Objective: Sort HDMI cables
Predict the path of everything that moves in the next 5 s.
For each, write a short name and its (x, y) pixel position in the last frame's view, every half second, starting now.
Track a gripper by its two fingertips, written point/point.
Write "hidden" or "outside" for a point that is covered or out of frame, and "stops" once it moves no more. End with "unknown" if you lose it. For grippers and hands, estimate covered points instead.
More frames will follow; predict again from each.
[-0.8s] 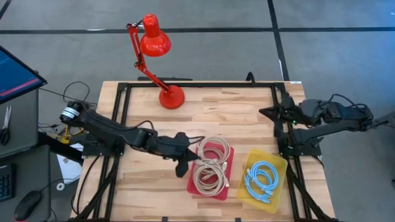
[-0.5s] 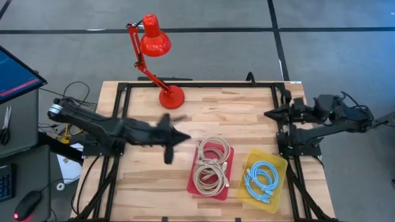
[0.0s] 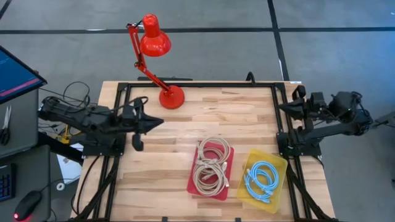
robot's left gripper: (164, 120)/(164, 120) (143, 118)/(143, 118) (127, 113)/(127, 113) (122, 110)/(122, 110) (122, 110)/(122, 110) (124, 110)/(124, 110) (141, 123)/(141, 123) (151, 132)/(151, 132) (154, 135)/(154, 135) stops
robot's right gripper: (277, 106)/(277, 106) (281, 107)/(281, 107) (282, 106)/(282, 106) (282, 105)/(282, 105) (296, 106)/(296, 106) (289, 111)/(289, 111) (267, 120)/(267, 120) (254, 129)/(254, 129) (249, 133)/(249, 133) stops

